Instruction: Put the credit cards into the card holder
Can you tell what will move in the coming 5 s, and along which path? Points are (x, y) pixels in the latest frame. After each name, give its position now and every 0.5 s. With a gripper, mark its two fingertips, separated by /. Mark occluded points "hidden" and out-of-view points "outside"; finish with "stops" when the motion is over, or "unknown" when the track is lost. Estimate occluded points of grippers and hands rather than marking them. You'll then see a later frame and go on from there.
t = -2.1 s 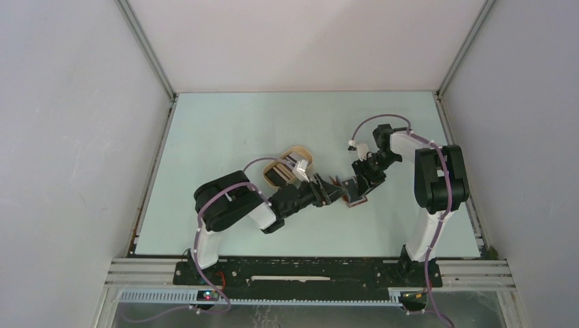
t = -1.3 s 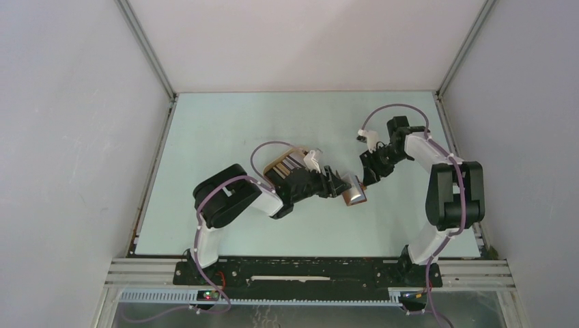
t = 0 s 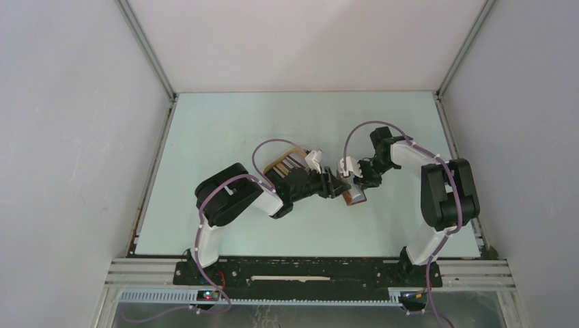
brown leather card holder: (352, 188) (352, 188) (352, 187) (350, 187) (347, 188) (337, 193) stops
robot's left gripper: (342, 183)/(349, 185) (343, 183)/(349, 185) (343, 184)/(348, 186) (344, 187)/(344, 187) (333, 193)/(333, 193) (326, 197)/(326, 197) stops
robot's right gripper: (360, 188)/(359, 183) (361, 185)/(361, 183) (362, 184)/(362, 181) (363, 182)/(363, 179) (361, 183)/(361, 180) (353, 188)/(352, 184) (352, 195)/(350, 177) (349, 189)/(351, 172) (348, 189)/(349, 178) (351, 185)/(352, 176) (353, 182)/(355, 174)

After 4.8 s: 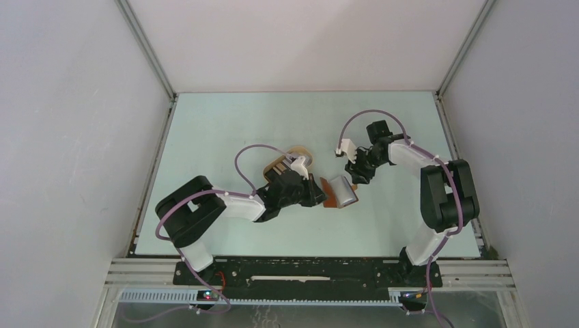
robot's left gripper: (327, 196)/(327, 196) (327, 196)/(327, 196) (331, 191)/(336, 192) (340, 189)/(345, 189) (339, 186)/(347, 187) (340, 183)/(345, 184) (339, 183)/(341, 184) (339, 184)/(343, 185) (342, 185)/(348, 188) stops

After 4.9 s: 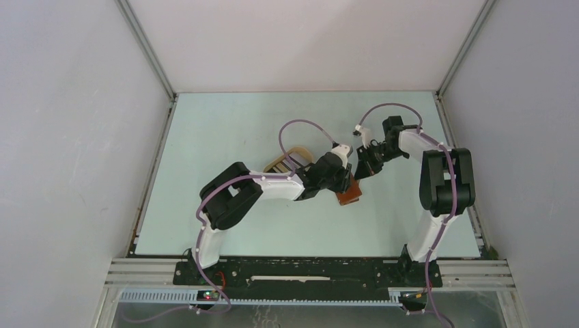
robot's left gripper: (343, 181)/(349, 184) (338, 184)/(345, 187) (326, 182)/(332, 186) (296, 157)/(317, 169) (317, 179)/(330, 186) (328, 180)/(337, 185) (329, 184)/(336, 188) (332, 187)/(339, 190) (339, 183)/(347, 190) stops
robot's right gripper: (354, 179)/(354, 178) (349, 182)/(350, 182) (350, 177)/(353, 174) (363, 152)/(379, 134) (351, 181)/(361, 170) (351, 183)/(355, 180) (350, 183)/(353, 181) (352, 182)/(352, 182) (352, 182)/(352, 182) (350, 180)/(350, 180) (347, 183)/(347, 183)

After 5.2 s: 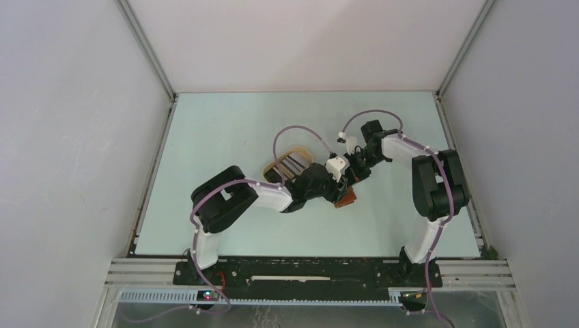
robot's left gripper: (340, 184)/(348, 191) (325, 186)/(331, 189) stops
robot's right gripper: (344, 187)/(344, 187) (344, 187)/(344, 187) (343, 186)/(343, 186) (342, 185)/(342, 185) (341, 185)/(341, 185) (341, 186)/(341, 186) (340, 186)/(340, 186) (341, 186)/(341, 186) (338, 187)/(340, 186) (336, 184)/(340, 179) (343, 181)/(347, 173)

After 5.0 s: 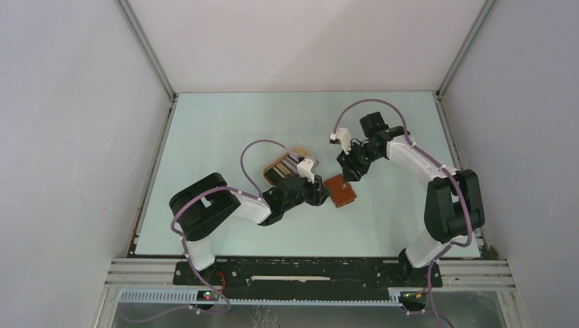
robot's right gripper: (343, 181)/(347, 173) (343, 187)/(347, 179) (342, 188)/(346, 181) (343, 185)/(344, 185) (343, 185)/(343, 185) (342, 186)/(342, 186) (342, 187)/(342, 187) (341, 188)/(341, 188) (340, 189)/(340, 189) (339, 189)/(339, 189) (335, 191)/(339, 186)

